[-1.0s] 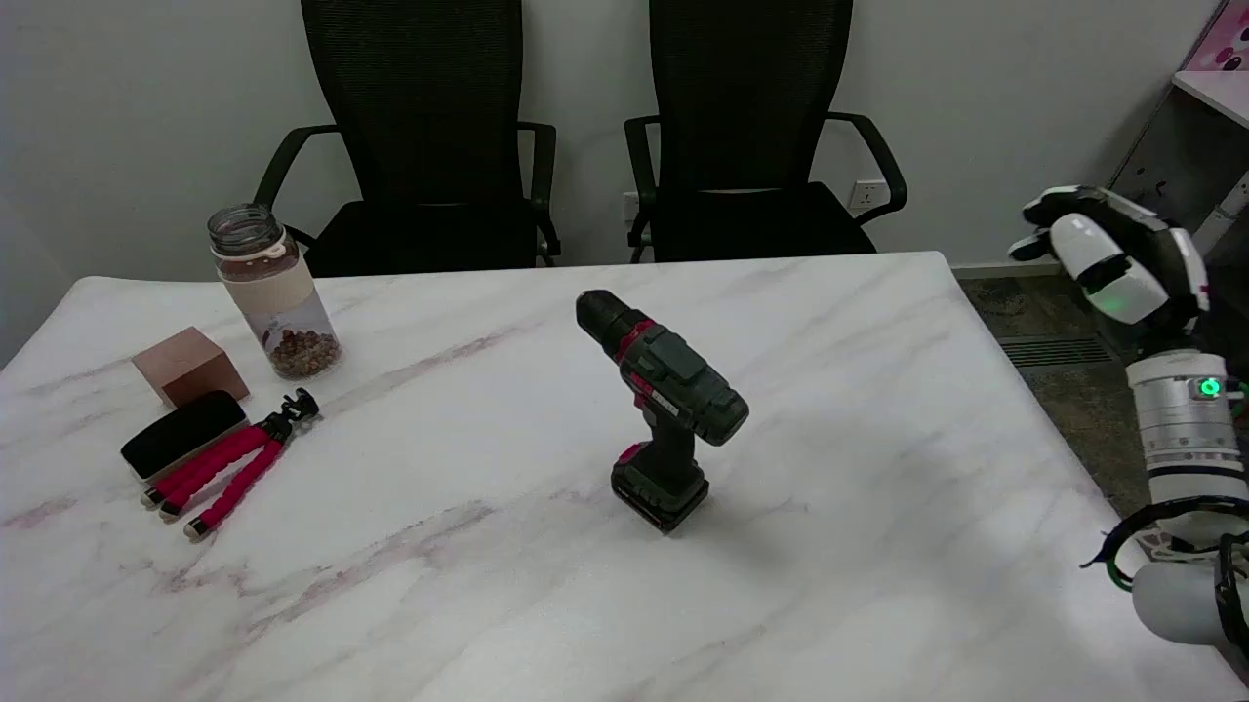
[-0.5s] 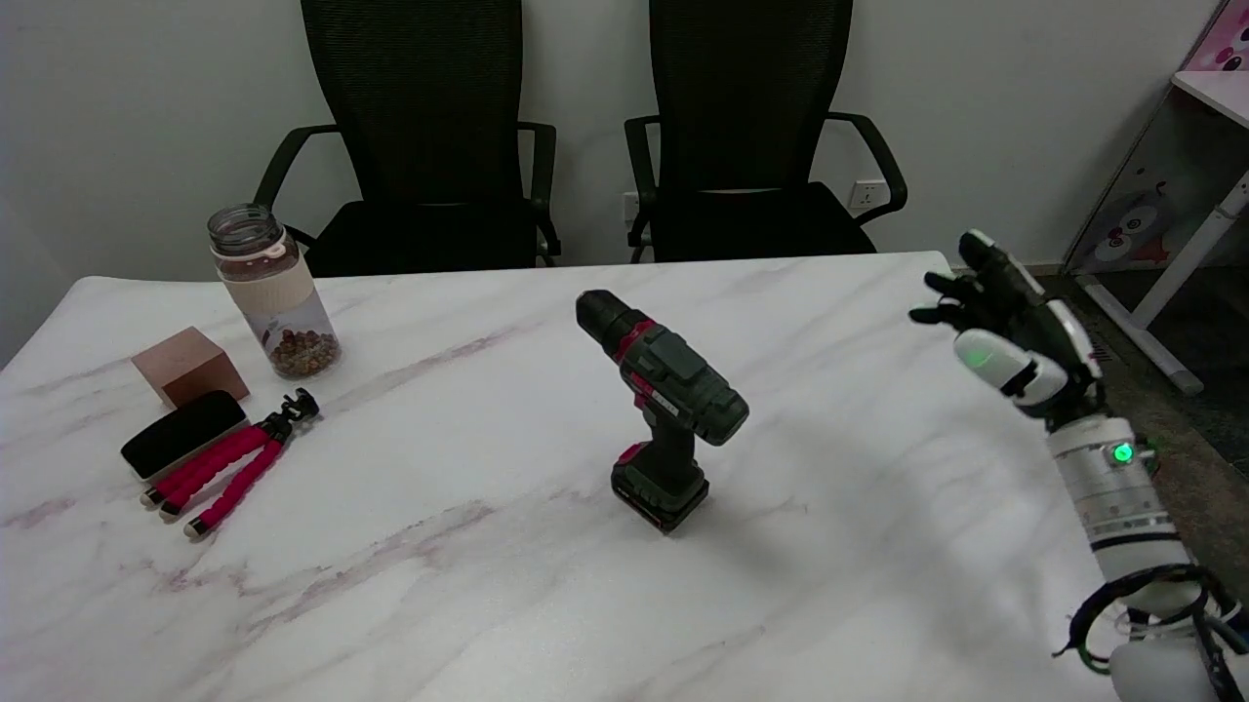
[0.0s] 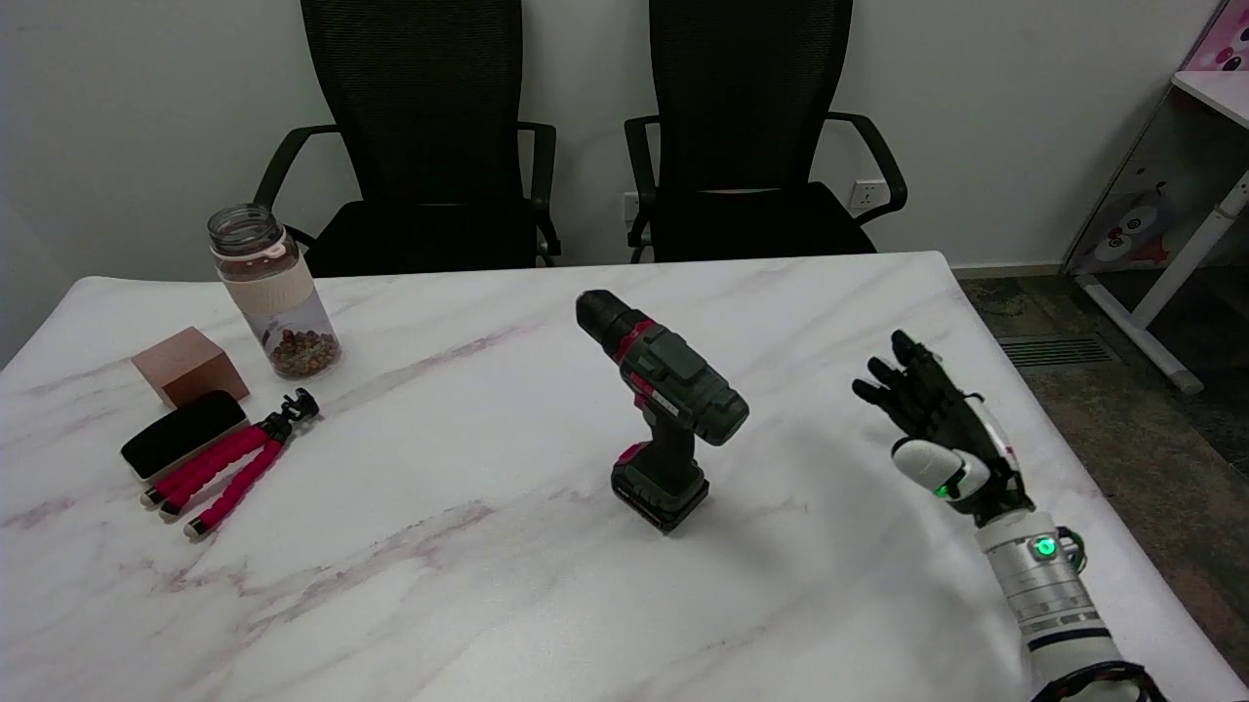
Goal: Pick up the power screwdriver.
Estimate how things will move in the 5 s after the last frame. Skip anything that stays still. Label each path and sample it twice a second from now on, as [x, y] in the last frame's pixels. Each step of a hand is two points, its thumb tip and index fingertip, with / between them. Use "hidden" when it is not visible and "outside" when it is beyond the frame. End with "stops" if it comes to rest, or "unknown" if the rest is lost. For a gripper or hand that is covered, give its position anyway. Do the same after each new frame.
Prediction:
black and red power screwdriver: [663, 406] [663, 406] [663, 406] [663, 406] [663, 406] [663, 406] [663, 406] [663, 406] [665, 410] [676, 427] [688, 417]
five-fingered robot hand: [898, 450]/[898, 337] [827, 484]/[837, 365] [764, 490]/[797, 366] [711, 502]/[764, 367] [668, 515]/[735, 372] [644, 515]/[713, 368] [634, 507]/[695, 366] [623, 494]/[676, 362] [616, 477]/[660, 355] [616, 452]/[656, 352] [622, 422]/[656, 368]

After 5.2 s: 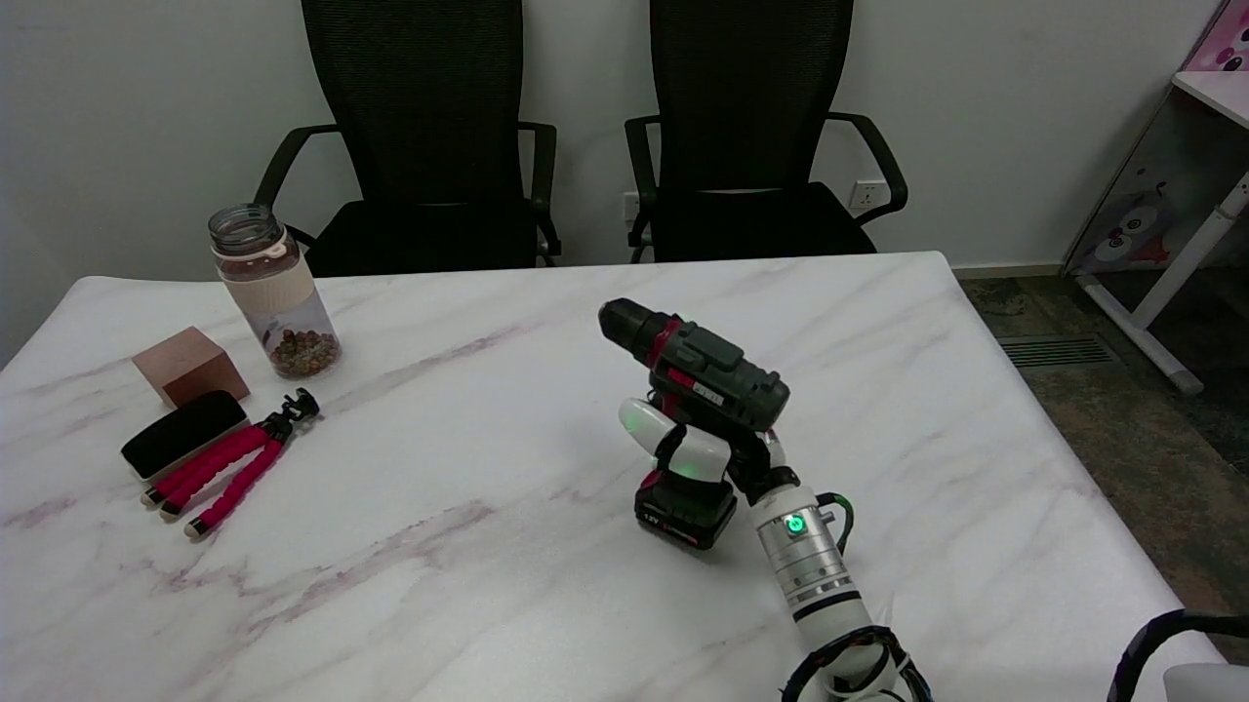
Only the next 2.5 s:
black and red power screwdriver: [693, 413] [694, 404] [695, 394] [697, 384] [701, 363] [708, 320]
five-fingered robot hand: [624, 409]/[656, 374] [630, 392]/[657, 363] [634, 376]/[660, 351] [640, 365]/[663, 341] [644, 345]/[669, 322] [650, 302]/[675, 281]

